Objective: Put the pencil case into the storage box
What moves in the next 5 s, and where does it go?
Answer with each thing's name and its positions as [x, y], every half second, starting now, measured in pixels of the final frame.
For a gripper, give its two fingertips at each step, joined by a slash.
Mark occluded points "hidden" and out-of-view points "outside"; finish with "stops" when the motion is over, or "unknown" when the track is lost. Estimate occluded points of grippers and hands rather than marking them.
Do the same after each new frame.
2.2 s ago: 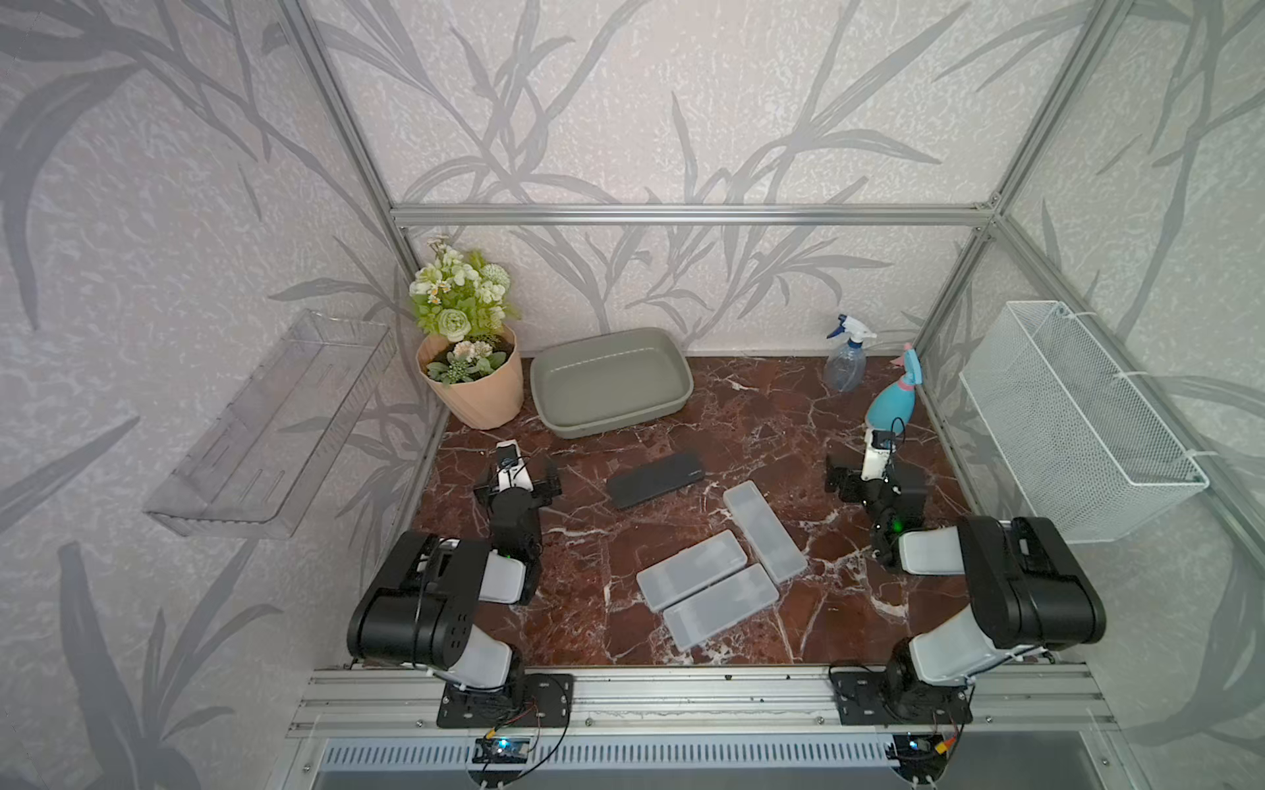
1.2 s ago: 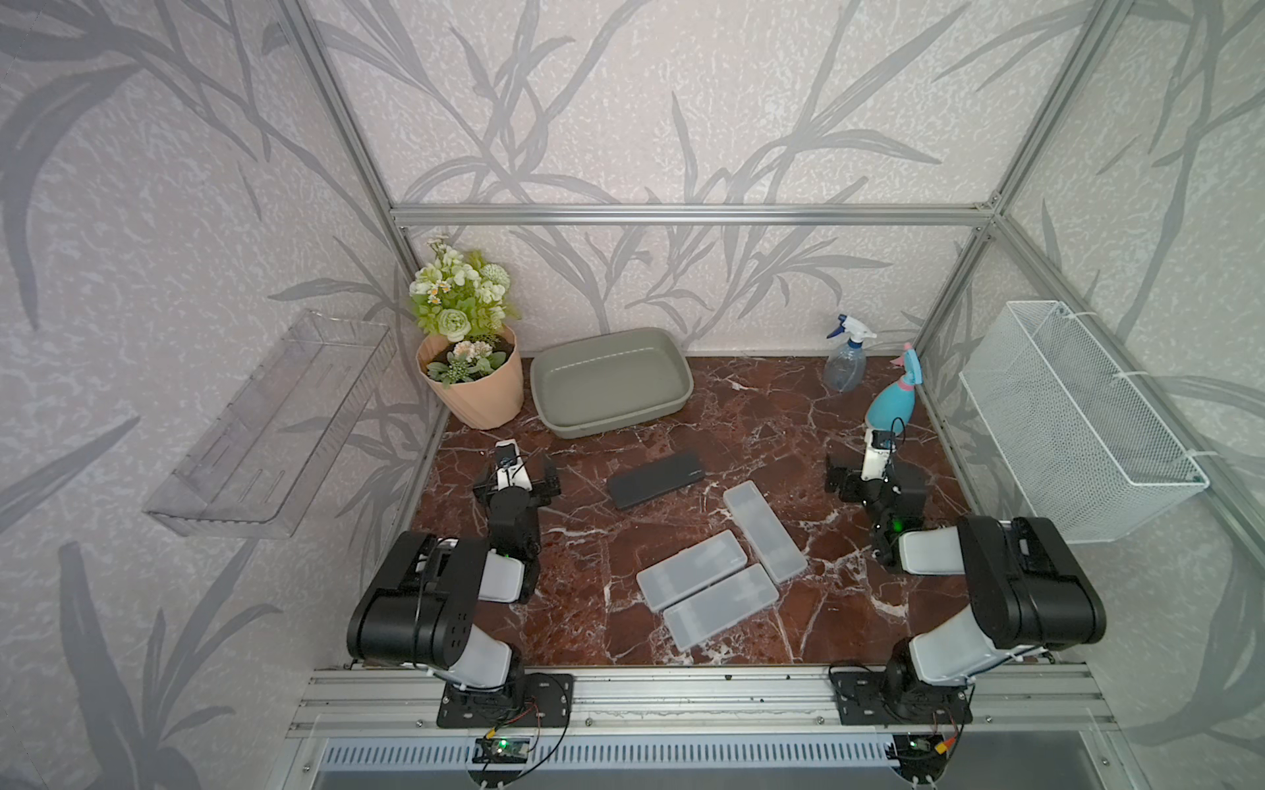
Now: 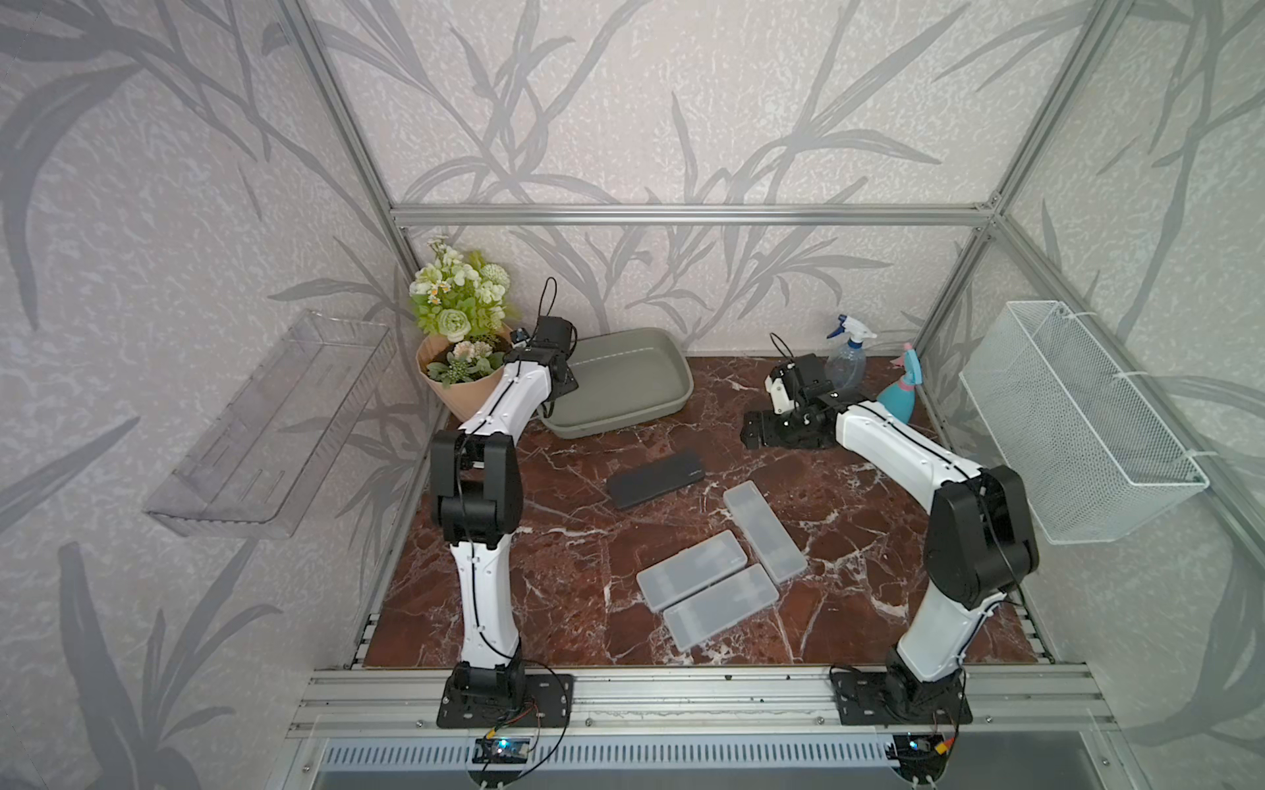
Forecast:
grey-green storage box: [611, 381] [610, 381] [608, 382] [607, 383] [609, 382] [613, 381] [618, 380] [667, 399] [685, 417] [688, 432] [686, 434]
robot's left gripper: [518, 400]/[554, 384] [533, 394]/[555, 383] [536, 411]/[563, 397] [521, 394]/[552, 379] [526, 416]/[555, 401] [541, 422]/[568, 410] [542, 419]/[562, 410] [590, 418]/[594, 417] [613, 435]/[617, 434] [604, 449]/[608, 448] [587, 460]/[617, 449]
robot's right gripper: [742, 436]/[785, 437] [750, 447]/[794, 446] [754, 444]/[799, 444] [753, 448]/[798, 448] [763, 464]/[809, 465] [766, 469]/[813, 471] [766, 469]/[813, 472] [769, 473]/[816, 476] [771, 471]/[818, 475] [769, 499]/[818, 500] [765, 537]/[814, 535]

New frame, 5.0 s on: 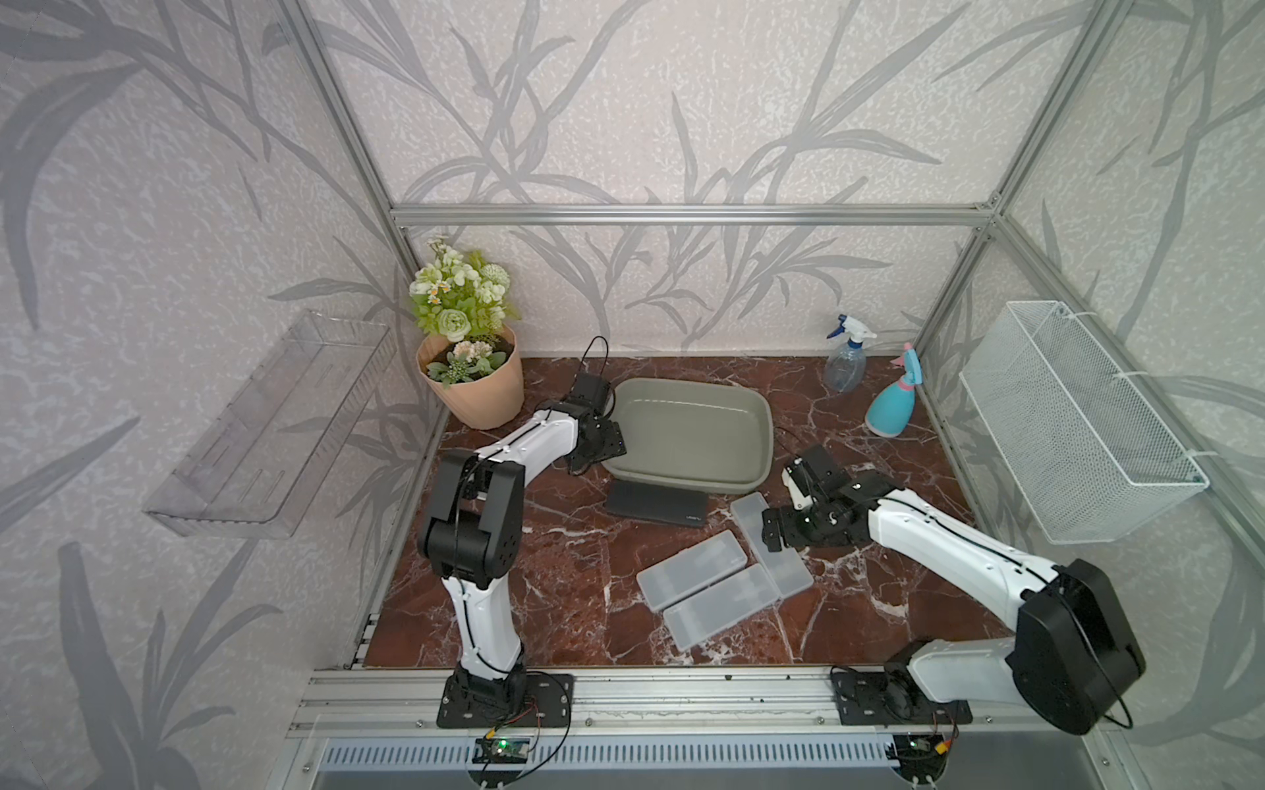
translucent pencil case: [771, 545] [771, 545] [773, 545] [788, 550] [814, 557] [763, 455] [735, 419] [735, 442] stops
robot's left gripper: [586, 459]/[618, 449] [565, 435]/[604, 420] [553, 448]/[591, 432] [551, 450]/[589, 433] [547, 452]/[586, 434] [538, 458]/[576, 439] [532, 474]/[570, 454] [528, 479]/[567, 457] [545, 473]/[583, 457] [625, 479]/[647, 483] [663, 530]/[695, 550]
robot's right gripper: [764, 539]/[813, 536] [753, 553]/[801, 548] [753, 558]/[800, 551] [764, 560]/[800, 554] [797, 567]/[838, 568] [748, 420]/[786, 426] [712, 424]/[745, 427] [716, 455]/[752, 457] [715, 438]/[761, 438] [779, 444]/[832, 448] [803, 460]/[858, 467]

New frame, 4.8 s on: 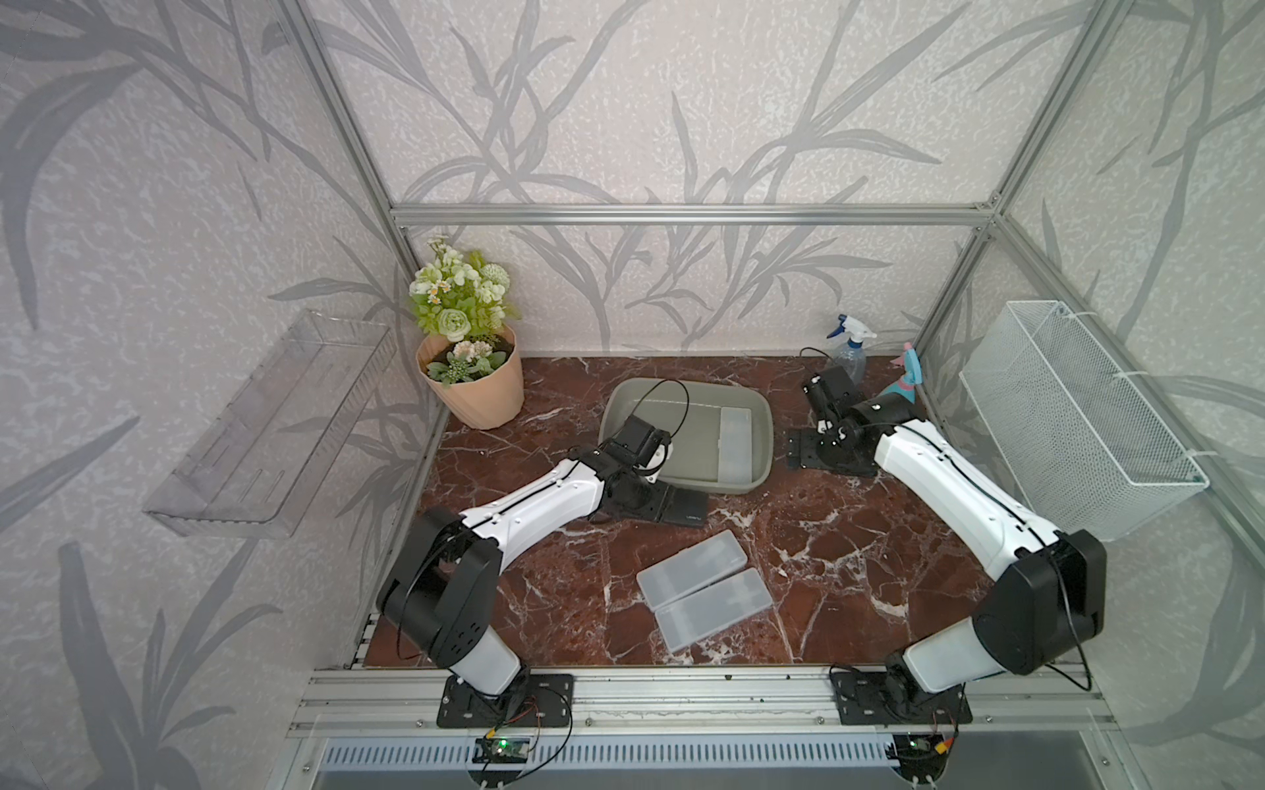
translucent pencil case: [692, 569] [692, 569] [692, 569] [692, 569] [694, 565] [689, 487] [691, 410] [663, 422] [640, 429] stops
robot's left gripper: [643, 499]/[671, 510] [674, 551]/[708, 580] [678, 545]/[710, 581] [678, 548]/[706, 584] [674, 559]/[697, 588] [658, 464]/[691, 482] [675, 409]/[705, 418] [641, 417]/[671, 424] [622, 428]/[652, 435] [618, 433]/[652, 441] [610, 401]/[648, 406]
robot's right gripper: [794, 458]/[848, 464] [810, 470]/[865, 478] [820, 487]/[877, 496] [826, 491]/[883, 500] [826, 498]/[883, 507] [823, 496]/[880, 505] [815, 488]/[871, 498] [814, 488]/[869, 499] [812, 489]/[867, 499] [812, 489]/[866, 500] [801, 487]/[853, 495]

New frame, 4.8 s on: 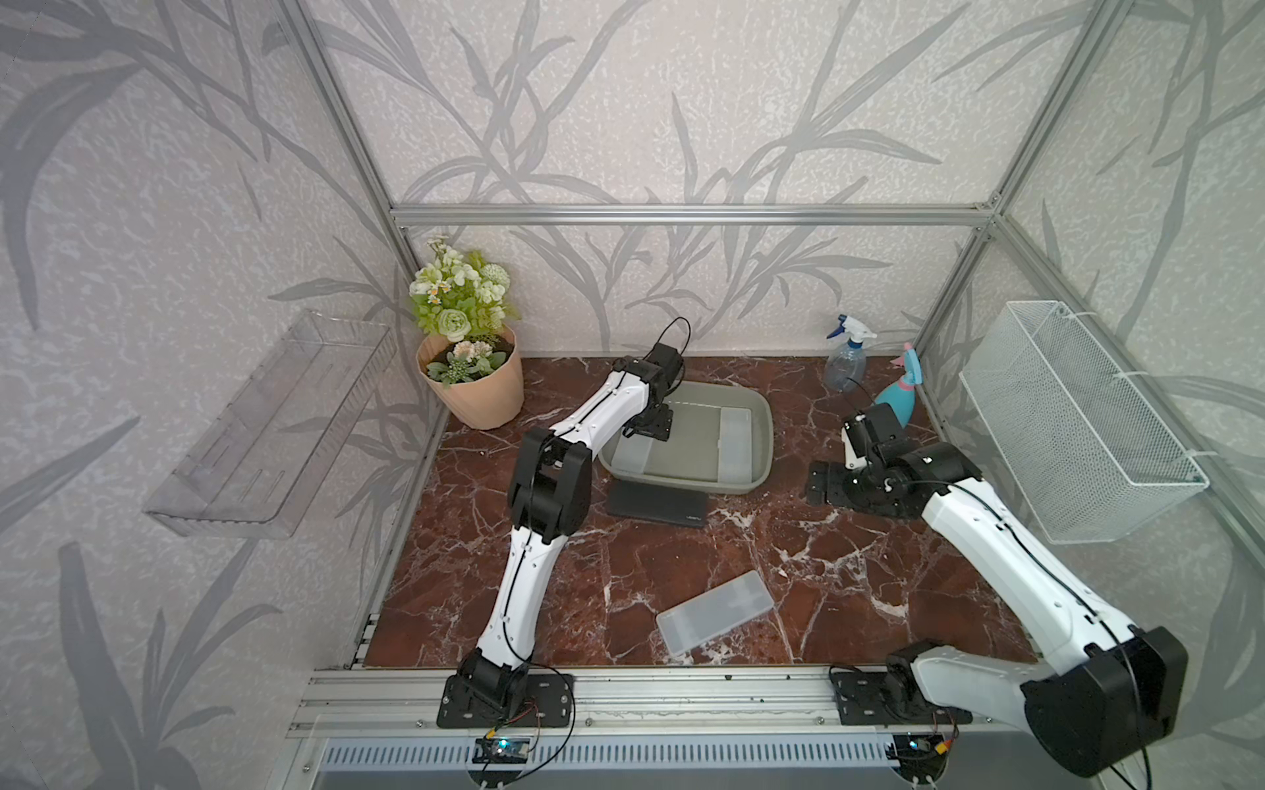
grey-green storage box: [686, 434] [686, 434] [685, 434] [675, 427] [670, 425] [670, 425] [657, 421] stops
black pencil case: [656, 502] [656, 502] [656, 502] [656, 502] [660, 507] [666, 521] [657, 531] stops
translucent pencil case: [735, 444] [735, 444] [734, 444] [724, 439] [719, 436] [719, 436] [706, 435] stops
translucent pencil case: [636, 433] [636, 433] [636, 432] [628, 428] [625, 427] [625, 427] [615, 419] stops
robot's left gripper: [617, 424]/[654, 433] [566, 445]/[570, 444] [582, 515]/[583, 514] [597, 487]/[597, 487] [614, 499]/[614, 499] [616, 540]/[616, 539] [596, 579]/[601, 571] [583, 551]/[598, 531] [655, 482]/[685, 483] [634, 498]/[664, 522] [631, 526]/[656, 548]
robot's right gripper: [808, 489]/[861, 499] [798, 491]/[831, 497] [748, 513]/[749, 513] [715, 506]/[715, 507] [714, 515]/[714, 515] [715, 511]/[715, 512] [691, 509]/[692, 510] [713, 493]/[717, 499] [756, 474]/[766, 488] [775, 489]/[786, 504] [777, 491]/[788, 507]

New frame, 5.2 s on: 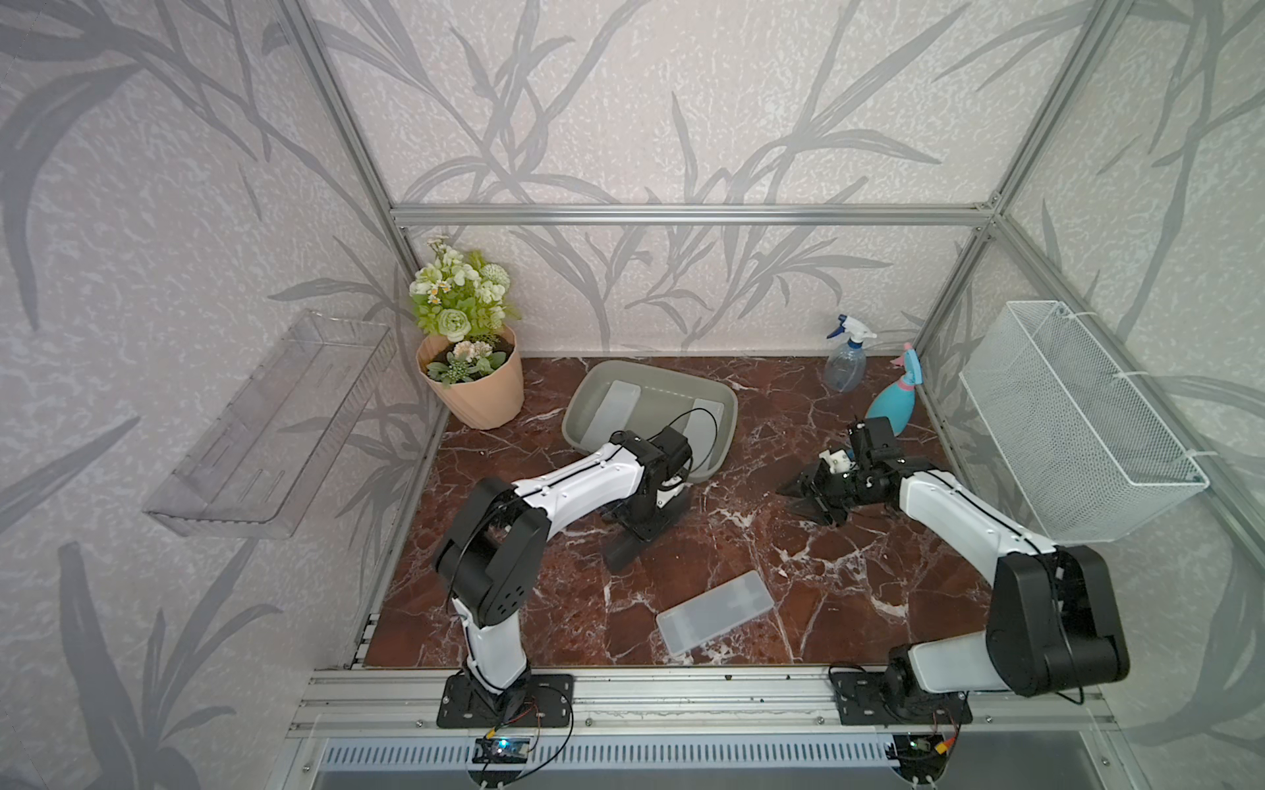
black pencil case: [646, 529] [640, 446] [660, 371] [660, 395] [656, 405] [649, 407] stops
robot's left gripper: [633, 528]/[646, 539] [633, 456]/[643, 458] [654, 381]/[661, 379] [655, 401]/[662, 397] [648, 407]/[657, 402] [638, 409]/[649, 405] [628, 404]/[651, 397] [664, 440]/[692, 444] [706, 582]/[740, 621] [716, 580]/[747, 629] [716, 580]/[740, 623]
robot's right gripper: [778, 492]/[789, 508] [777, 481]/[789, 497] [776, 471]/[788, 487] [776, 473]/[788, 490] [774, 466]/[786, 482] [773, 468]/[786, 484] [773, 468]/[786, 484] [774, 473]/[788, 489] [797, 503]/[811, 519] [810, 515]/[825, 533] [813, 515]/[827, 533]

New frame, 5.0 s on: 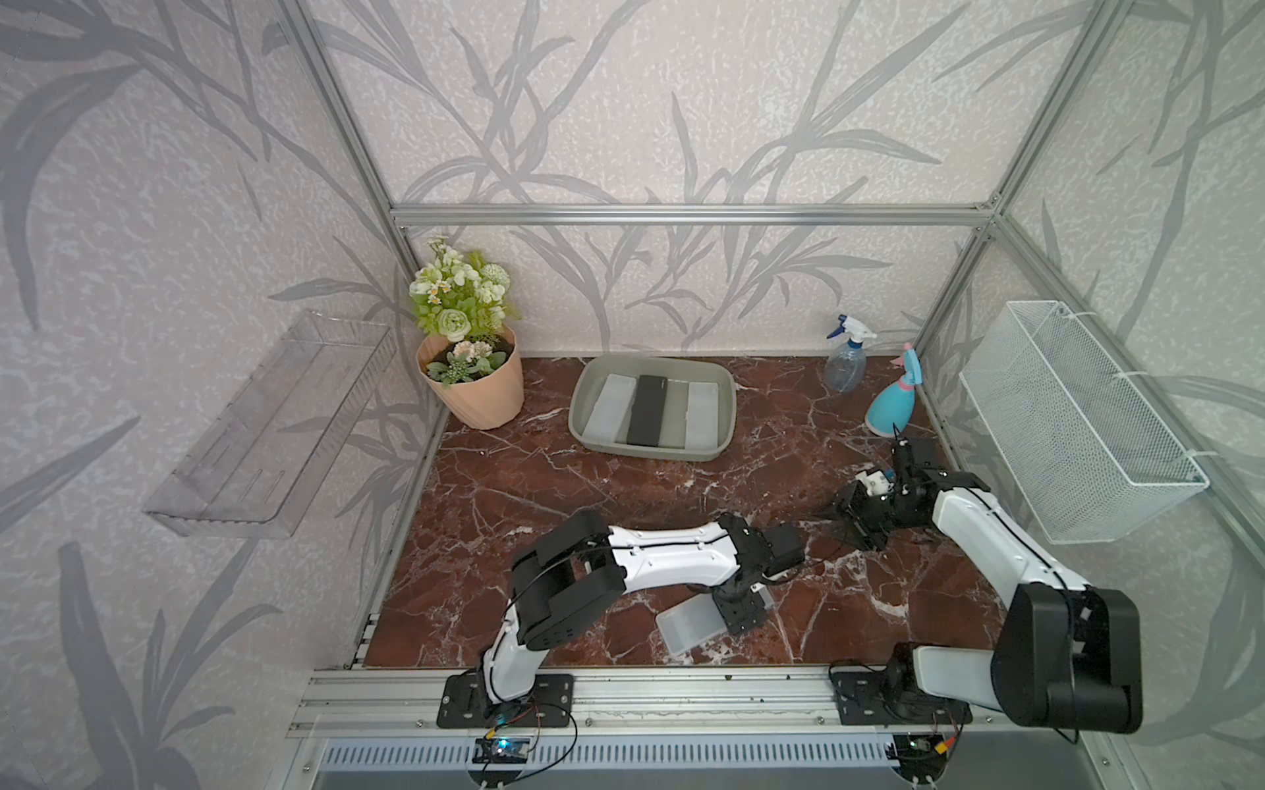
translucent pencil case: [715, 612] [701, 557] [696, 504] [696, 451] [674, 405] [675, 407] [672, 412] stops
robot's left gripper: [716, 580]/[740, 623] [696, 541]/[722, 563] [697, 484]/[728, 491] [687, 409]/[721, 415] [652, 395]/[681, 397] [662, 380]/[691, 379] [661, 393]/[689, 393] [654, 400]/[681, 401] [650, 385]/[692, 387] [446, 407]/[512, 385] [437, 520]/[488, 490]
robot's right gripper: [813, 515]/[827, 533] [812, 513]/[825, 532] [791, 512]/[805, 531] [788, 499]/[801, 518] [787, 502]/[801, 521] [787, 504]/[802, 523] [784, 502]/[798, 520] [783, 502]/[798, 520] [783, 500]/[799, 518] [837, 456]/[888, 465] [838, 469]/[887, 475]

